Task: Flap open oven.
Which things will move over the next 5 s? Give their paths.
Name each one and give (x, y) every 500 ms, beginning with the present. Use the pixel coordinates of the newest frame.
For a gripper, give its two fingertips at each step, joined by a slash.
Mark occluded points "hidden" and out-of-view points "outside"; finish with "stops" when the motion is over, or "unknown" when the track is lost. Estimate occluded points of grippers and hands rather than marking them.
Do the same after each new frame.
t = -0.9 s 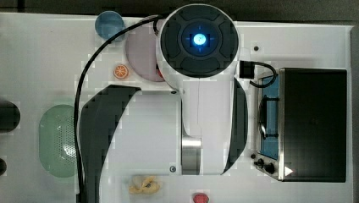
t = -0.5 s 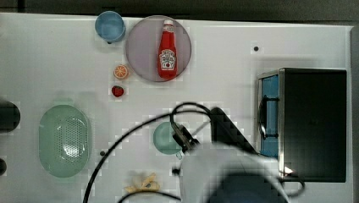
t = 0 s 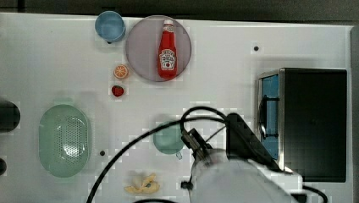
blue oven door with black handle: (269, 116) (269, 116) (269, 116) (269, 116) (269, 116) (269, 116) (269, 116) (269, 116) (264, 116) (251, 117) (241, 115)
gripper: (216, 168)/(198, 143) (210, 157)/(202, 146) (232, 146)/(222, 139) (271, 137)/(260, 133) (285, 127)/(274, 124) (282, 124)/(272, 123) (281, 123)/(271, 122) (278, 121)/(269, 121) (268, 119)/(259, 119) (242, 117)/(234, 117) (226, 120)/(220, 121)

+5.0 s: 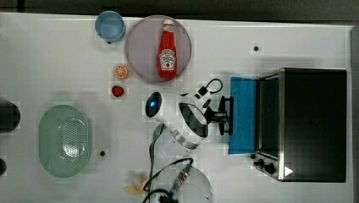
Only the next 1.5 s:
gripper: (227, 120)/(220, 120) (220, 121)/(214, 122) (219, 119)/(212, 119) (198, 109)/(191, 103)

